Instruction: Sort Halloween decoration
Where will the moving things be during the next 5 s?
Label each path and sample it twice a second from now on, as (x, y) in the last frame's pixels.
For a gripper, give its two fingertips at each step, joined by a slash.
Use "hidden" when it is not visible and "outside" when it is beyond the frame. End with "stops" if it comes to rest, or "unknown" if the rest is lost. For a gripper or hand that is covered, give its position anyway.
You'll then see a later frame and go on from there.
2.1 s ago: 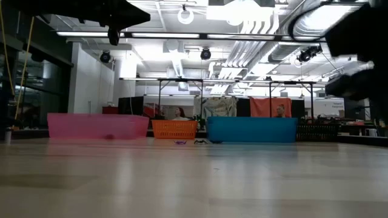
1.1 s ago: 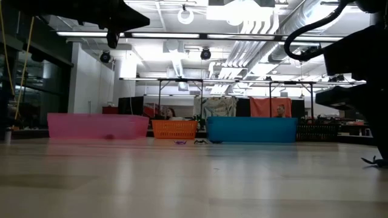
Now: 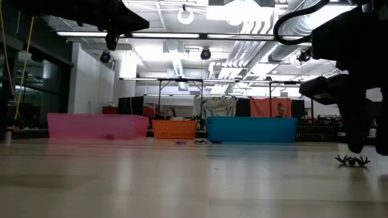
black toy spider: (352, 161) (341, 163) (331, 165) (329, 166) (330, 165) (317, 143) (279, 90) (241, 36) (230, 11) (232, 46) hidden
robot's left gripper: (149, 26)/(149, 26) (149, 29)/(149, 29) (149, 29)/(149, 29) (148, 30)/(148, 30) (148, 31)/(148, 31) (148, 32)/(148, 32) (149, 32)/(149, 32) (152, 23)/(152, 23) (156, 9)/(156, 9) stops
robot's right gripper: (381, 153)/(356, 151) (379, 175)/(353, 170) (322, 132)/(306, 132) (357, 172)/(306, 164) (347, 198)/(336, 194) (327, 170)/(327, 170) (338, 139)/(338, 139) (240, 43)/(240, 43) (229, 16)/(229, 16) (230, 49)/(230, 49) (245, 118)/(245, 118)

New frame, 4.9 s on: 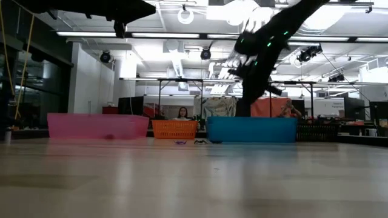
robot's left gripper: (156, 11)/(156, 11) (156, 14)/(156, 14) (155, 19)/(155, 19) (155, 19)/(155, 19) (155, 20)/(155, 20) (103, 14)/(101, 7) outside outside outside (49, 102)/(49, 102) (187, 38)/(187, 38)
robot's right gripper: (243, 109)/(243, 109) (240, 131)/(242, 131) (227, 106)/(234, 108) (231, 61)/(236, 71) (230, 27)/(230, 41) (231, 40)/(232, 52) (237, 58)/(239, 68) (238, 62)/(241, 72) (239, 64)/(242, 73) (239, 64)/(242, 74) (233, 54)/(235, 63)

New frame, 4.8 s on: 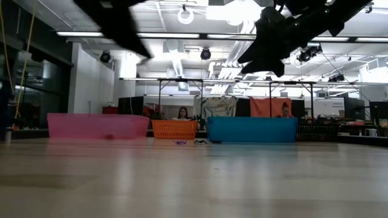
purple toy spider: (145, 59) (189, 22) (186, 21) (182, 58) hidden hidden hidden hidden hidden hidden hidden
robot's left gripper: (151, 59)/(151, 59) (193, 19)/(193, 19) (189, 18)/(189, 18) (186, 47)/(186, 47) (180, 109)/(180, 109) (164, 120)/(164, 120) (166, 121)/(167, 121) (172, 103)/(179, 101) (175, 19)/(176, 10) (160, 21)/(161, 12) (160, 22)/(161, 13)
robot's right gripper: (238, 64)/(241, 73) (224, 24)/(225, 34) (224, 20)/(225, 30) (224, 21)/(225, 31) (224, 24)/(226, 34) (224, 26)/(226, 36) (224, 27)/(227, 37) (224, 27)/(227, 37) (224, 25)/(226, 35) (224, 22)/(225, 34) (305, 36)/(310, 58)

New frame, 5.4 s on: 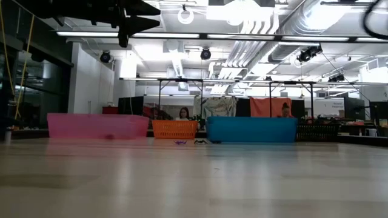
black toy spider: hidden hidden hidden hidden hidden (223, 29) (219, 14) (216, 34) (216, 61) hidden hidden
robot's left gripper: (160, 23)/(161, 15) (160, 24)/(161, 15) (160, 27)/(160, 18) (158, 12)/(159, 3) (155, 10)/(155, 0) (155, 16)/(156, 7) (155, 14)/(156, 7) (155, 16)/(156, 8) (155, 29)/(155, 28) (155, 31)/(155, 31) (153, 37)/(153, 37)
robot's right gripper: outside outside outside outside outside (235, 48)/(235, 48) (216, 10)/(216, 10) (212, 26)/(212, 26) (231, 95)/(231, 95) (248, 130)/(248, 130) (247, 134)/(250, 134)

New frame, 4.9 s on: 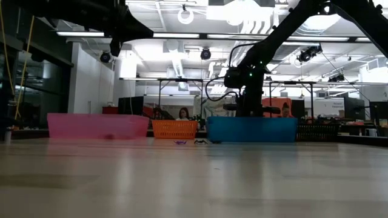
robot's left gripper: (154, 35)/(154, 35) (153, 37)/(153, 37) (153, 38)/(153, 38) (153, 37)/(153, 37) (155, 22)/(155, 22) (145, 21)/(145, 21) outside outside outside outside outside
robot's right gripper: (248, 134)/(249, 134) (242, 124)/(251, 126) (238, 79)/(244, 84) (236, 30)/(236, 39) (235, 32)/(235, 33) (236, 33)/(236, 33) (238, 43)/(238, 43) (240, 48)/(240, 48) (240, 49)/(240, 49) (242, 53)/(242, 53) (242, 53)/(242, 53)

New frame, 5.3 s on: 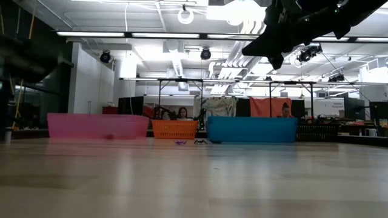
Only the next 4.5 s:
black toy spider: hidden hidden hidden hidden hidden (136, 43) (186, 19) (192, 34) (210, 84) (219, 115)
robot's left gripper: outside outside outside outside outside (151, 41)/(151, 41) (187, 18)/(187, 18) (190, 26)/(190, 26) (221, 88)/(221, 88) (218, 111)/(218, 111)
robot's right gripper: (242, 54)/(242, 54) (244, 58)/(244, 58) (245, 59)/(245, 59) (246, 61)/(246, 61) (248, 64)/(248, 64) (241, 51)/(241, 51) (234, 12)/(234, 12) (234, 10)/(234, 10) (234, 2)/(234, 2) (234, 2)/(234, 2)

